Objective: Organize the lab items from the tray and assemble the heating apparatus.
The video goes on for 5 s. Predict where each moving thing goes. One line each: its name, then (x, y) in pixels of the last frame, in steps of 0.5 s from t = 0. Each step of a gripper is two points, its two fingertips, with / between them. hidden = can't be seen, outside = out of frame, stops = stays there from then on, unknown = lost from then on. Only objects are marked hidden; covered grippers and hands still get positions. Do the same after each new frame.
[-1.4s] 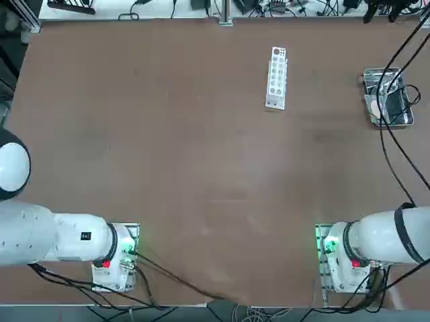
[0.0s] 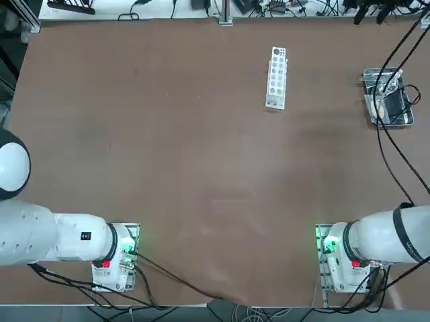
right gripper: (356, 23)/(379, 23) (359, 30)/(376, 24) (362, 37)/(374, 25) (365, 44)/(372, 26) (368, 55)/(370, 37) (367, 69)/(367, 51) (366, 73)/(365, 57) (363, 78)/(361, 63) (361, 83)/(359, 69) (360, 85)/(359, 72) (360, 86)/(359, 74)

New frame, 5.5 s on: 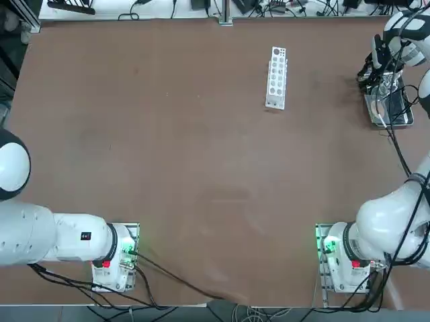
clear glass test tube: (374, 78) (374, 78) (373, 78) (373, 78) (373, 70) (374, 55) (368, 37) (358, 27) (339, 23) (312, 25) (294, 28)
right gripper: (360, 86)/(358, 75) (360, 85)/(358, 76) (359, 84)/(358, 76) (359, 82)/(358, 76) (359, 74)/(358, 67) (359, 58)/(358, 50) (354, 36)/(353, 28) (348, 19)/(347, 12) (335, 10)/(334, 4) (310, 8)/(310, 2) (293, 8)/(293, 2)

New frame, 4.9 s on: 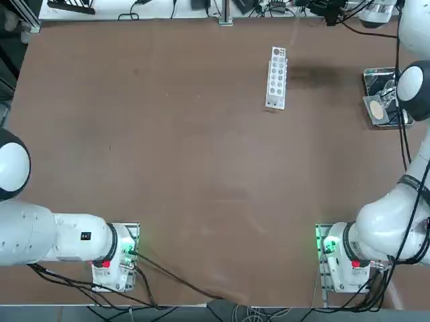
clear glass test tube: (296, 28) (291, 29) (286, 30) (282, 32) (281, 33) (280, 36) (279, 40) (279, 42) (279, 44) (279, 48) (279, 50)
right gripper: (294, 7)/(294, 2) (290, 9)/(290, 3) (287, 11)/(287, 5) (283, 13)/(283, 6) (282, 15)/(282, 8) (281, 19)/(281, 12) (279, 23)/(279, 16) (279, 26)/(279, 18) (279, 28)/(279, 20) (279, 32)/(279, 23) (278, 35)/(278, 25)

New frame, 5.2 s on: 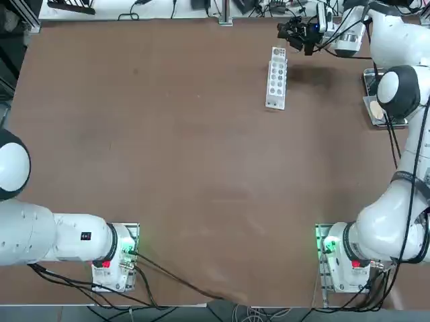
right gripper: (278, 36)/(278, 26) (279, 39)/(279, 23) (284, 36)/(284, 21) (310, 28)/(310, 14) (339, 24)/(341, 15) (365, 19)/(370, 13) (391, 26)/(405, 27) (396, 44)/(412, 47) (398, 60)/(413, 64) (398, 71)/(413, 76) (396, 77)/(411, 80)

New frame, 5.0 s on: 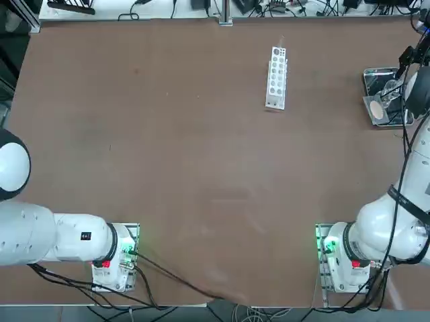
right gripper: (396, 77)/(411, 80) (394, 78)/(408, 82) (393, 80)/(408, 84) (393, 80)/(408, 85) (393, 81)/(407, 85) (392, 82)/(406, 85) (392, 84)/(405, 87) stops

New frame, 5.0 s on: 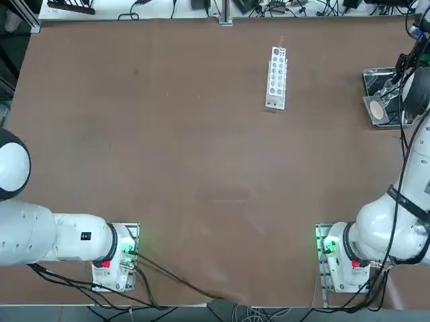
small glass alcohol lamp: (392, 85) (394, 76) (396, 54) (383, 40) (351, 54) (335, 80) (327, 94) stops
right gripper: (393, 83)/(402, 86) (396, 71)/(405, 74) (397, 48)/(406, 51) (385, 32)/(394, 34) (352, 46)/(361, 49) (335, 73)/(343, 75) (327, 87)/(335, 90) (327, 89)/(337, 92) (338, 70)/(356, 74) (371, 68)/(389, 71) (390, 68)/(406, 75)

